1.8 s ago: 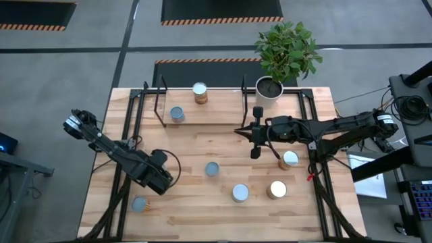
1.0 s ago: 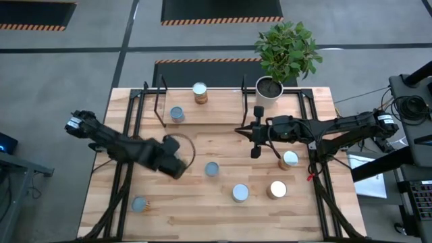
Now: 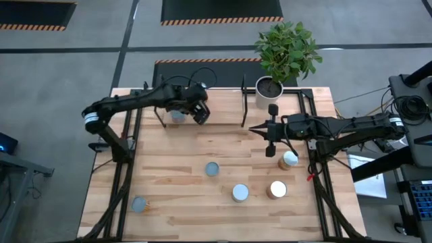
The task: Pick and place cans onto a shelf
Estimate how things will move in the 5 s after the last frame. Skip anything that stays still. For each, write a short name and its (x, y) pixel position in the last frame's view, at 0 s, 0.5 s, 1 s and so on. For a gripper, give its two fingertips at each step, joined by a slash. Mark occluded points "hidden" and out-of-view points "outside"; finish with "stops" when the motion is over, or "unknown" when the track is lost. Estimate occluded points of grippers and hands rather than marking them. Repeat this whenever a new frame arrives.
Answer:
robot's left gripper: (191, 104)/(200, 113) (193, 101)/(203, 110) (195, 100)/(205, 110) (212, 119)/(215, 135) (192, 118)/(194, 126) (180, 108)/(180, 109) (177, 107)/(177, 107) stops
robot's right gripper: (249, 129)/(249, 129) (249, 129)/(249, 129) (249, 129)/(249, 129) (248, 128)/(248, 128) (232, 129)/(232, 129) (206, 118)/(206, 118) (201, 119)/(201, 119) (204, 109)/(204, 109) (208, 104)/(208, 104) stops

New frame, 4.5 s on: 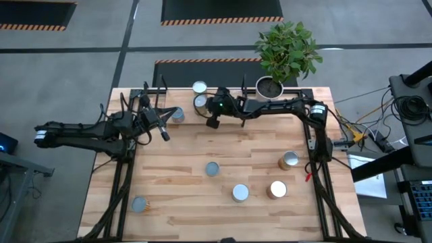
green-labelled can: (240, 193) (240, 193) (240, 193) (240, 193) (240, 193) (240, 193) (240, 193) (239, 193) (234, 180) (225, 149) (215, 117)
robot's left gripper: (177, 108)/(177, 108) (177, 108)/(177, 108) (179, 109)/(179, 109) (181, 110)/(181, 110) (185, 116)/(185, 116) (186, 117)/(186, 117) (186, 117)/(186, 117) (186, 117)/(186, 117) (186, 117)/(186, 117) (184, 114)/(184, 114) (183, 113)/(183, 113)
robot's right gripper: (207, 105)/(207, 105) (206, 103)/(206, 103) (210, 133)/(210, 133) (232, 169)/(232, 169) (245, 182)/(245, 182) (245, 191)/(243, 180) (246, 202)/(242, 183) (243, 200)/(240, 182) (241, 197)/(238, 183) (220, 157)/(222, 143) (214, 121)/(219, 110)

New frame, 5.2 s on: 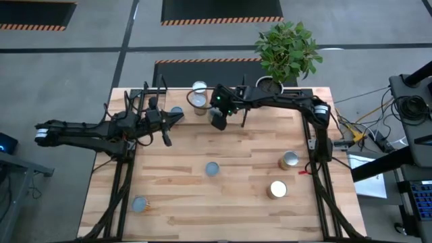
green-labelled can: (215, 116) (215, 115) (215, 115) (215, 115) (212, 115) (208, 115) (205, 115) (202, 115) (200, 116) stops
robot's right gripper: (214, 118)/(219, 108) (213, 119)/(218, 108) (213, 116)/(219, 104) (227, 118)/(229, 110) (222, 112)/(222, 112) (216, 112)/(216, 112) (213, 114)/(213, 114) (210, 115)/(210, 115) (207, 115)/(207, 115) (210, 109)/(210, 109) (205, 128)/(205, 128)

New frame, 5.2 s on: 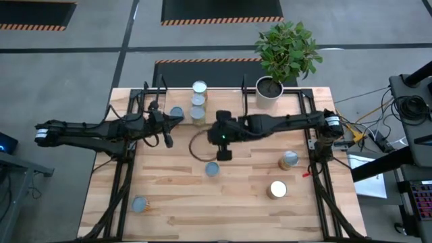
robot's left gripper: (183, 117)/(183, 117) (181, 103)/(181, 103) (186, 101)/(186, 101) (189, 102)/(189, 102) (191, 100)/(191, 100) (186, 104)/(186, 104) (187, 110)/(187, 110) (189, 110)/(189, 110) (189, 111)/(189, 111) (202, 126)/(202, 126) (201, 164)/(201, 164)
robot's right gripper: (212, 136)/(212, 136) (221, 147)/(221, 147) (226, 150)/(226, 150) (226, 150)/(226, 150) (226, 150)/(226, 150) (227, 150)/(227, 150) (228, 151)/(228, 151) (228, 151)/(228, 151) (228, 151)/(228, 151) (232, 158)/(232, 158) (245, 169)/(245, 169)

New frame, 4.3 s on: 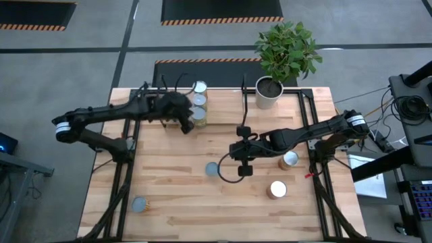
brown-labelled can: (276, 190) (276, 190) (276, 190) (276, 190) hidden hidden hidden hidden (234, 171) (227, 145) (221, 119)
robot's left gripper: (193, 113)/(193, 113) (203, 153)/(203, 153) (203, 165)/(203, 165) (203, 165)/(203, 165) (202, 164)/(202, 164) (202, 164)/(202, 164) (202, 164)/(202, 164) (202, 161)/(202, 161) (197, 155)/(197, 155) (187, 150)/(187, 150) (186, 150)/(186, 150)
robot's right gripper: (230, 153)/(230, 153) (238, 168)/(238, 168) (268, 163)/(268, 163) (273, 179)/(275, 176) (274, 195)/(287, 184) (273, 195)/(287, 185) (272, 196)/(284, 185) (265, 195)/(274, 184) (234, 175)/(241, 163) (219, 136)/(223, 122) (222, 120)/(225, 108)

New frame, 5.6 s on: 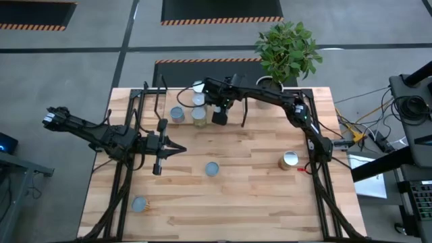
brown-labelled can: (220, 113) (221, 114) (221, 111) (218, 106) (217, 104) stops
robot's left gripper: (186, 149)/(186, 149) (186, 149)/(186, 149) (186, 149)/(186, 149) (186, 149)/(186, 149) (186, 149)/(186, 149) (187, 150)/(187, 150) (194, 153)/(194, 153) (199, 161)/(199, 161) (206, 164)/(206, 164) (208, 162)/(208, 162) (213, 159)/(213, 159)
robot's right gripper: (218, 116)/(221, 102) (220, 111)/(222, 100) (221, 111)/(221, 110) (217, 105)/(217, 105) (217, 102)/(217, 101) (221, 111)/(221, 110) (227, 151)/(227, 151) (240, 145)/(240, 145) (240, 146)/(240, 145) (271, 144)/(271, 143) (290, 163)/(290, 163)

